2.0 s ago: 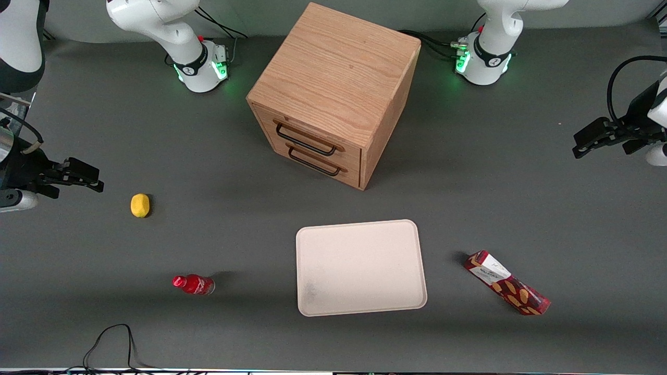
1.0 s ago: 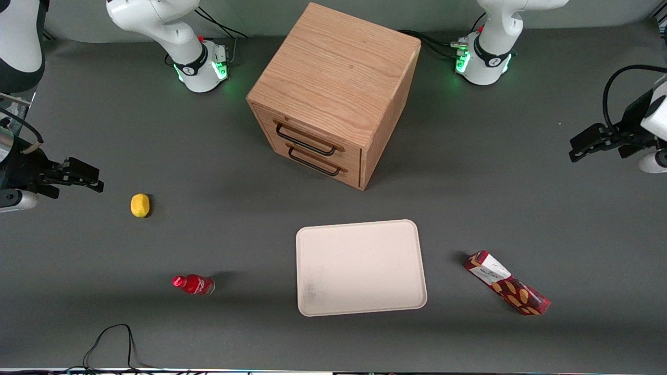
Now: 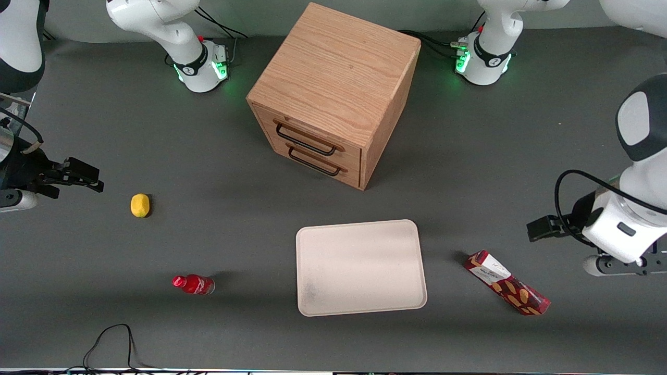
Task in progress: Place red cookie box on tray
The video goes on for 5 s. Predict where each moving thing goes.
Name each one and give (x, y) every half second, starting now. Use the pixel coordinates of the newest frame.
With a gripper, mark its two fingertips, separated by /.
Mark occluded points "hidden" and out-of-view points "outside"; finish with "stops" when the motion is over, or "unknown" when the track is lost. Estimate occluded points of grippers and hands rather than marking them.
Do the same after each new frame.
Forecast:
red cookie box: (508, 282) (508, 282) (508, 282) (508, 282) (508, 282) (508, 282) (508, 282) (507, 283) (526, 269) (552, 250) (578, 231)
gripper: (531, 237)/(574, 234) (537, 245)/(579, 237) (552, 255)/(578, 226) (546, 254)/(567, 221) (524, 273)/(541, 244) (514, 291)/(528, 262) (506, 296)/(518, 270) (508, 289)/(513, 279) (518, 282)/(518, 281) (554, 261)/(555, 260) (583, 233)/(584, 232)

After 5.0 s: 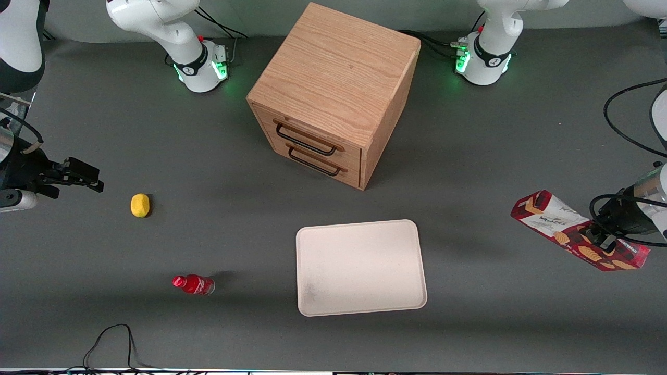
red cookie box: (578, 231) (523, 223) (468, 215) (437, 217) (425, 247) (417, 259) (410, 265) stops
gripper: (583, 233)/(584, 232) (526, 229)/(526, 228) (464, 219)/(466, 219) (437, 220)/(438, 220) (424, 252)/(425, 252) (417, 266)/(418, 266) (411, 269)/(412, 269) (403, 270)/(418, 269) (405, 258)/(438, 256) (424, 209)/(466, 206) (453, 181)/(499, 177)

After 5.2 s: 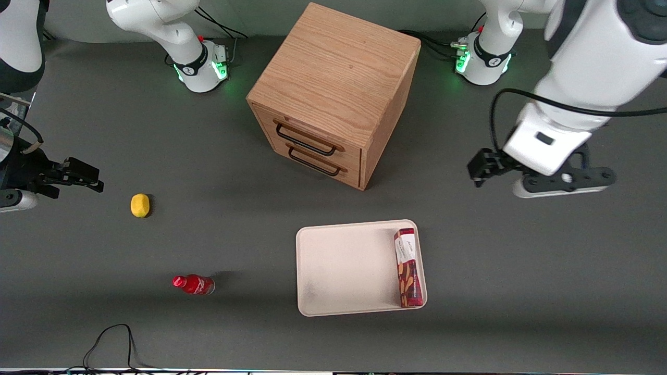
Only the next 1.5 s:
gripper: (477, 184)/(522, 179) (556, 189)/(602, 182) (582, 175)/(630, 172) (586, 162)/(635, 160)

